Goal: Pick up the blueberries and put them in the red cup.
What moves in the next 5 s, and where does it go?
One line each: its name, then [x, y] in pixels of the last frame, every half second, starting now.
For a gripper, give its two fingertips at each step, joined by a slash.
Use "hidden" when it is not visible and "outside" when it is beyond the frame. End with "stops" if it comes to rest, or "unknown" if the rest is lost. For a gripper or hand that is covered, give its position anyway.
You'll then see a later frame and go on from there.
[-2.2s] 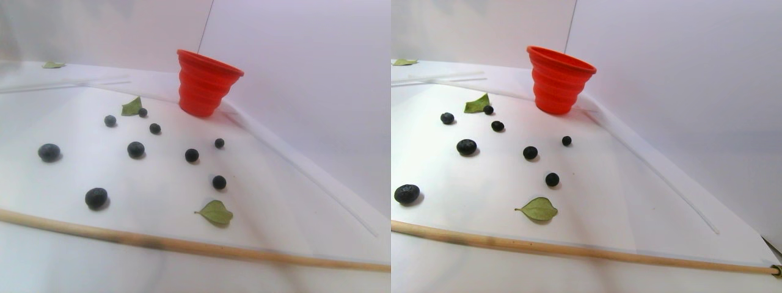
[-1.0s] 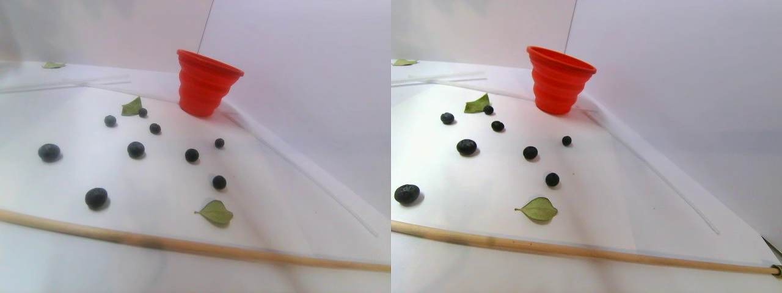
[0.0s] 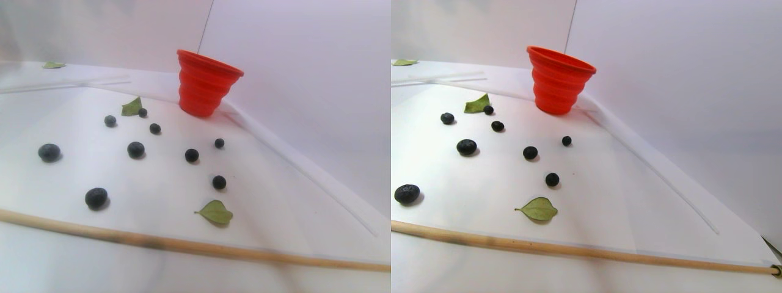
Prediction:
black gripper with pink fingertips: outside outside outside outside [89, 13]/[119, 18] [84, 55]/[116, 60] [91, 82]/[122, 85] [100, 101]/[131, 103] [98, 110]/[130, 113] [97, 113]/[128, 115] [97, 115]/[126, 118]

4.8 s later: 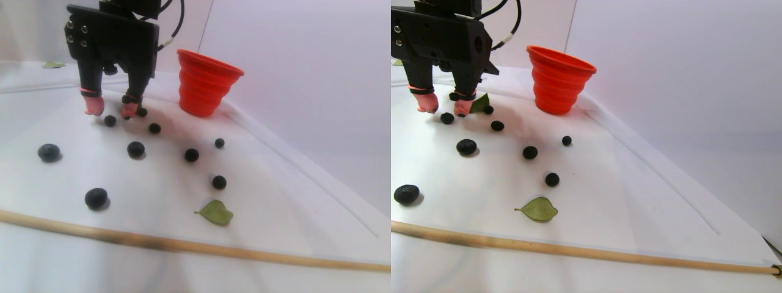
blueberry: [110, 121] [110, 121] [110, 121] [110, 121] [110, 121] [111, 107] [119, 86] [136, 65] [160, 47] [180, 35] [194, 29]
black gripper with pink fingertips: [98, 115]/[127, 117] [95, 116]/[125, 118] [99, 122]/[123, 123] [101, 122]/[121, 125] [101, 122]/[120, 125] [103, 109]/[121, 111] [110, 87]/[129, 90] [127, 66]/[146, 68] [150, 50]/[169, 51] [171, 37]/[189, 38] [185, 33]/[203, 32]

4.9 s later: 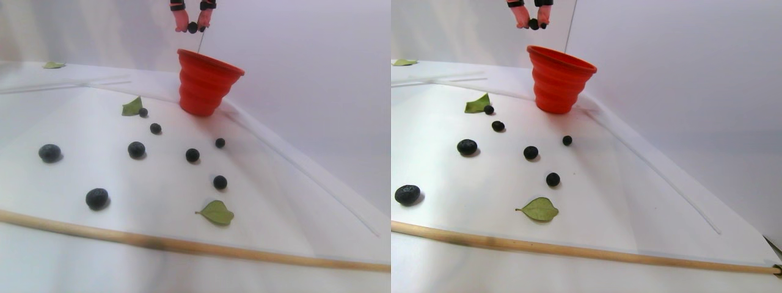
blueberry: [192, 27] [203, 39] hidden hidden hidden hidden hidden hidden hidden hidden hidden
black gripper with pink fingertips: [183, 31]/[200, 31] [194, 42]/[211, 40] [189, 47]/[209, 45] [180, 48]/[202, 48] [157, 50]/[180, 51] [138, 55]/[162, 57] [133, 69]/[156, 72] [131, 83]/[155, 85] [132, 96]/[154, 98] [131, 104]/[153, 105] [130, 107]/[152, 109]

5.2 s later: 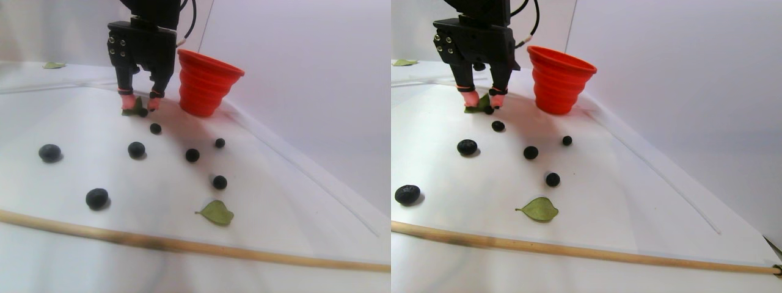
blueberry: [143, 112] [143, 112] [143, 112] [143, 112] [143, 112] [142, 114] [135, 117] [131, 107] [129, 89] [130, 68] [145, 51]
black gripper with pink fingertips: [129, 109]/[152, 110] [136, 110]/[158, 111] [136, 111]/[156, 112] [136, 111]/[154, 112] [136, 111]/[152, 112] [134, 111]/[150, 112] [128, 116]/[144, 118] [123, 106]/[140, 108] [120, 89]/[138, 91] [120, 68]/[139, 70] [136, 51]/[153, 52]

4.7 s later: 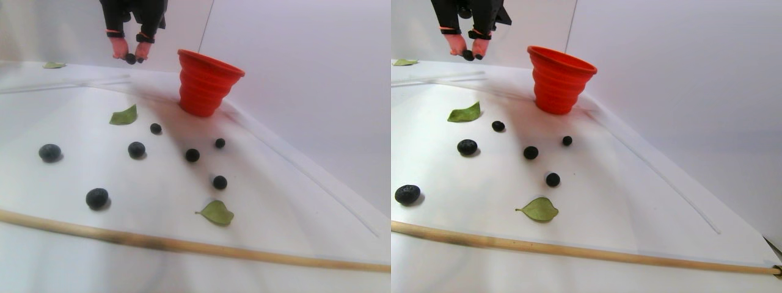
blueberry: [131, 59] [154, 46] [174, 34] hidden hidden hidden hidden hidden hidden hidden hidden
black gripper with pink fingertips: [121, 57]/[139, 60] [145, 46]/[162, 48] [165, 35]/[183, 35] [178, 33]/[196, 33] [187, 37]/[205, 36] [190, 39]/[210, 38] [176, 34]/[196, 34] [162, 34]/[184, 35] [156, 48]/[180, 49] [154, 66]/[177, 68] [147, 84]/[170, 85]

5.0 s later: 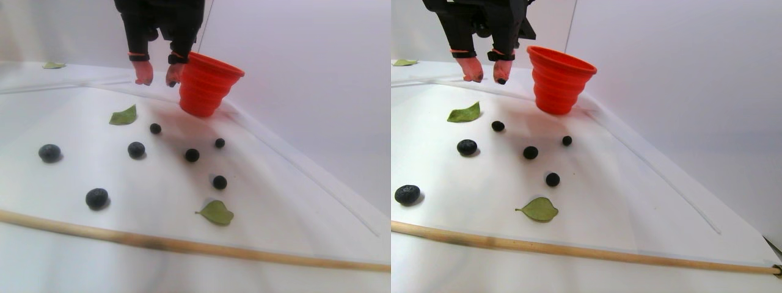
black gripper with pink fingertips: [147, 84]/[170, 85] [148, 98]/[170, 99] [148, 111]/[170, 112] [149, 116]/[171, 117] [146, 118]/[168, 120] [146, 122]/[167, 125] [146, 124]/[165, 127] stops

